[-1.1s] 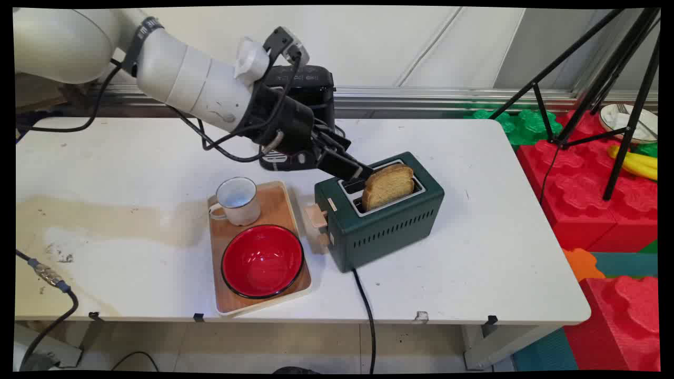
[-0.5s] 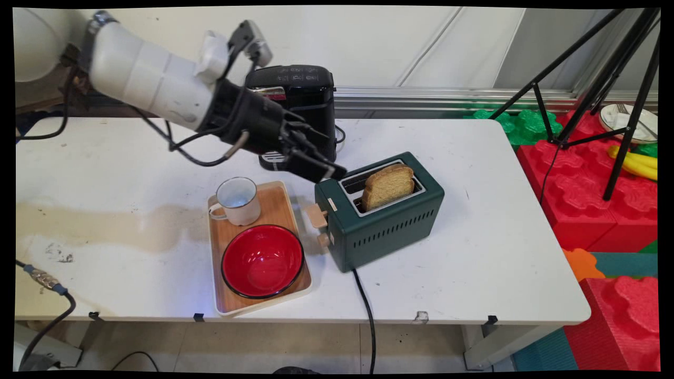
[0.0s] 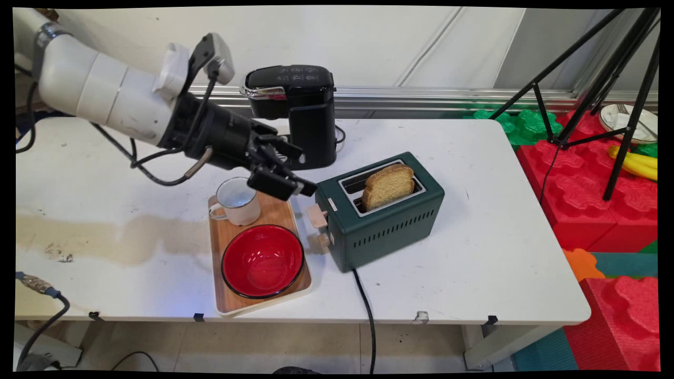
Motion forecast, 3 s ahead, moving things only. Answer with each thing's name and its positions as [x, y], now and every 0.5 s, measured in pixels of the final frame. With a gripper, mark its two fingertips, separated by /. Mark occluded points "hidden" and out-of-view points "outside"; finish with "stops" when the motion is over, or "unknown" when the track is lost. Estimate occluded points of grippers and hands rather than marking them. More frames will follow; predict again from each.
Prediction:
robot gripper: [316, 189]/[301, 154] [306, 199]/[296, 172] [304, 200]/[300, 187] [306, 201]/[304, 195] [310, 206]/[310, 202] [313, 212]/[314, 208] [316, 219]/[317, 215]

